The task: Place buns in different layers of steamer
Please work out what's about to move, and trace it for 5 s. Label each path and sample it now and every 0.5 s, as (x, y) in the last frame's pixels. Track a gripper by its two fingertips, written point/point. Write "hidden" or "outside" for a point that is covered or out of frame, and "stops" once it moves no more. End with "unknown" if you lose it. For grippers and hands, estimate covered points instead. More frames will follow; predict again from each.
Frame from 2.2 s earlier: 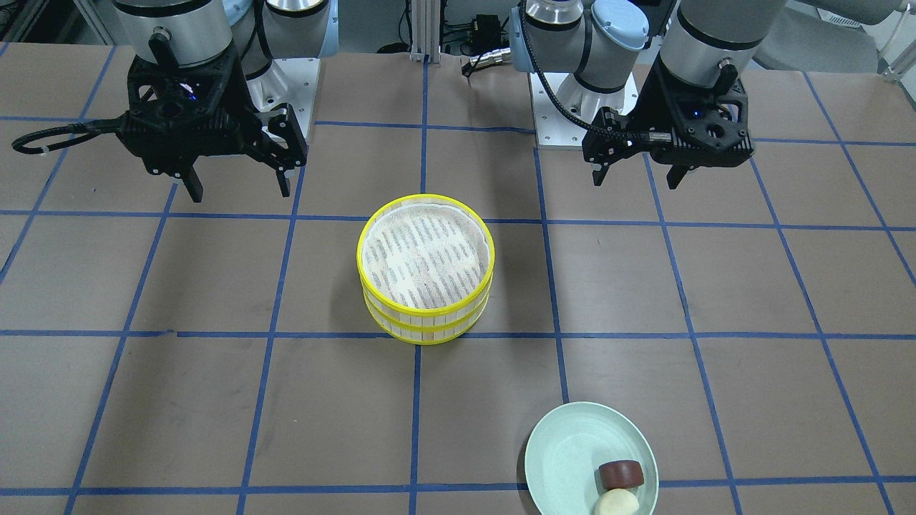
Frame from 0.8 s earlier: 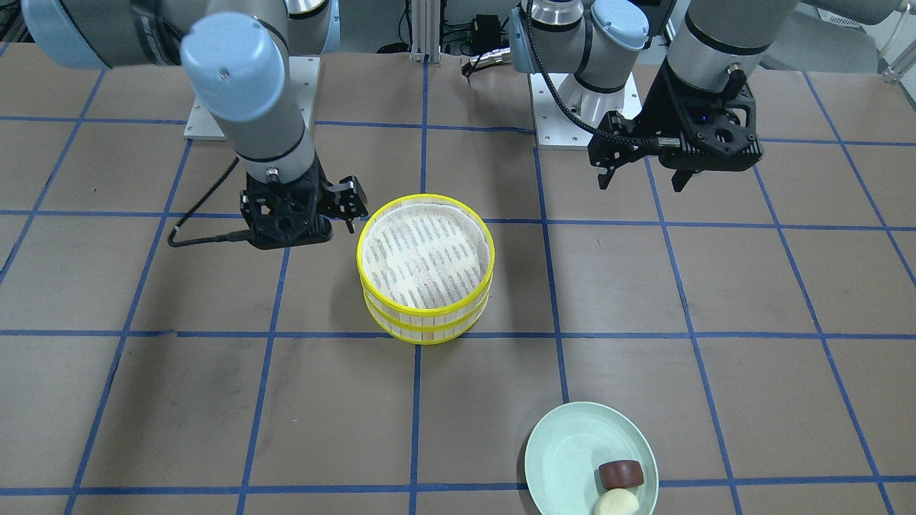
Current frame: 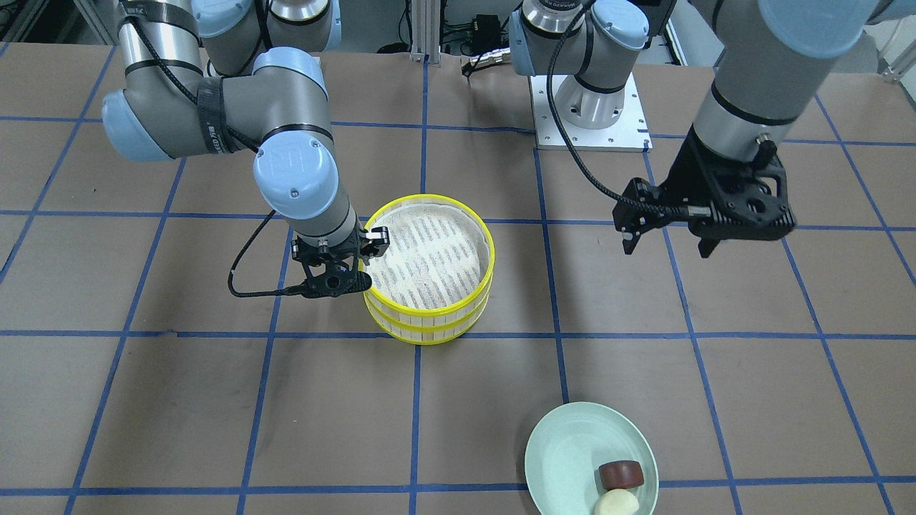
yellow-rimmed steamer layer: (425, 262) (417, 258) (326, 243) (224, 226) (176, 217) stops
white bun: (617, 504) (617, 504) (617, 504) (617, 504) (617, 504) (617, 504) (617, 504) (594, 476) (551, 425) (509, 374) (478, 338)
robot's left gripper: (700, 267)/(631, 264) (710, 382)/(639, 374) (688, 467)/(621, 453) (669, 502)/(605, 483) outside/(594, 497) outside/(588, 497) outside/(589, 497) (621, 508)/(612, 504) (602, 465)/(597, 464) (534, 375)/(529, 375) (449, 299)/(444, 300)
robot's right gripper: (368, 258)/(339, 263) (353, 263)/(348, 264) (289, 257)/(283, 258) (147, 242)/(140, 244) (95, 233)/(88, 235) (91, 231)/(85, 233) (89, 230)/(83, 231) (89, 230)/(83, 231) (93, 228)/(86, 229) stops

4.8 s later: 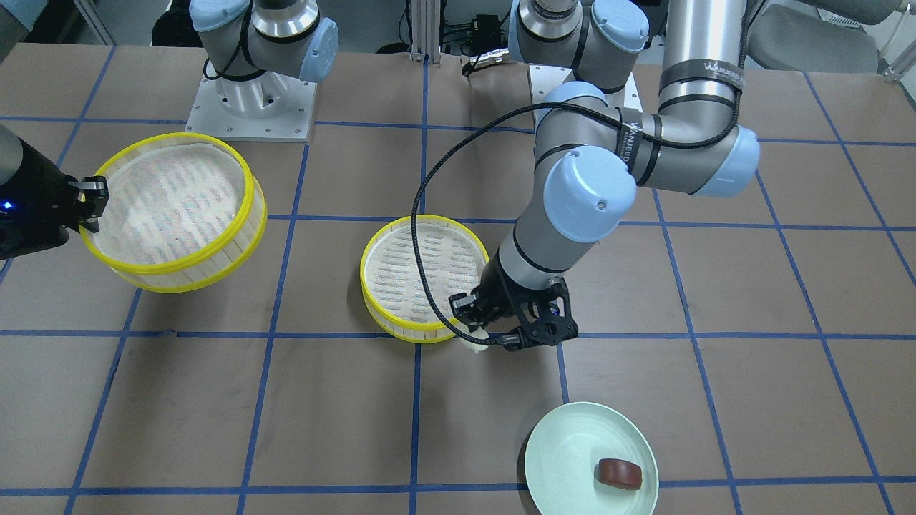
yellow-rimmed steamer layer: (175, 213) (177, 211) (179, 209) (180, 209) (185, 211) (227, 220) (318, 236) (411, 252) (419, 256) (426, 261) (428, 262)
white bun: (478, 338) hidden hidden (426, 286) (426, 286) (426, 286) (426, 286) hidden hidden hidden hidden
robot's left gripper: (477, 327)/(472, 328) (437, 281)/(433, 282) (457, 266)/(421, 277) (488, 281)/(439, 293) (581, 346)/(522, 347) (657, 422)/(591, 415) (664, 478)/(600, 464) (643, 494)/(585, 478) (644, 492)/(586, 474) (629, 484)/(595, 472) (621, 470)/(607, 466)
robot's right gripper: (95, 226)/(88, 228) (96, 224)/(90, 226) (101, 223)/(95, 225) (104, 223)/(97, 225) (104, 222)/(98, 224) (145, 228)/(138, 229) (275, 239)/(269, 240) (342, 255)/(337, 256) (355, 261)/(350, 262) (365, 265)/(360, 266) (372, 263)/(355, 266)

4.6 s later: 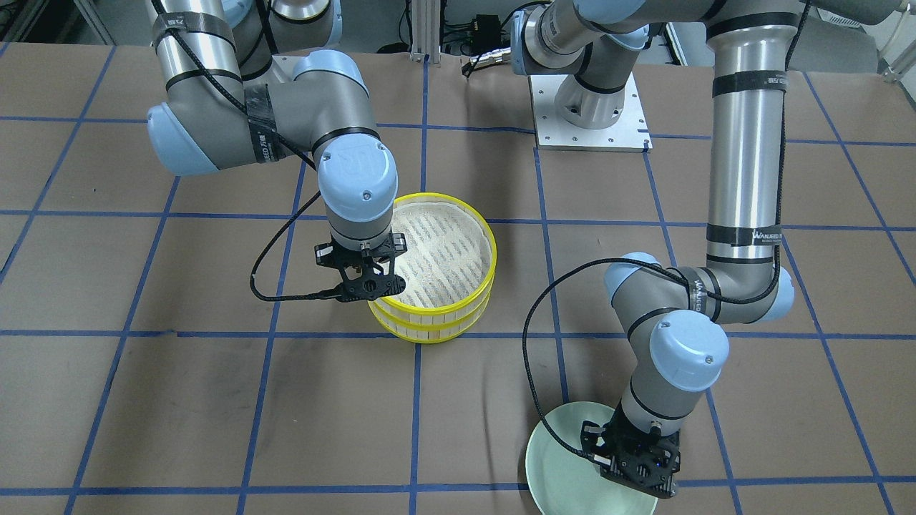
brown bun: hidden hidden hidden hidden (500, 295) (444, 262) (439, 273) (438, 286) (437, 293) stops
robot's left gripper: (624, 481)/(599, 472) (622, 465)/(608, 461) (593, 408)/(581, 407) (535, 329)/(524, 331) (461, 279)/(451, 282) (443, 256)/(429, 262) (469, 251)/(421, 273) (552, 273)/(495, 282) (665, 229)/(598, 229) (684, 183)/(612, 182) (674, 167)/(603, 163)
robot's right gripper: (365, 265)/(360, 266) (379, 263)/(348, 268) (379, 213)/(312, 222) (339, 171)/(265, 174) (286, 170)/(207, 174) (228, 172)/(142, 176) (233, 172)/(149, 181) stops

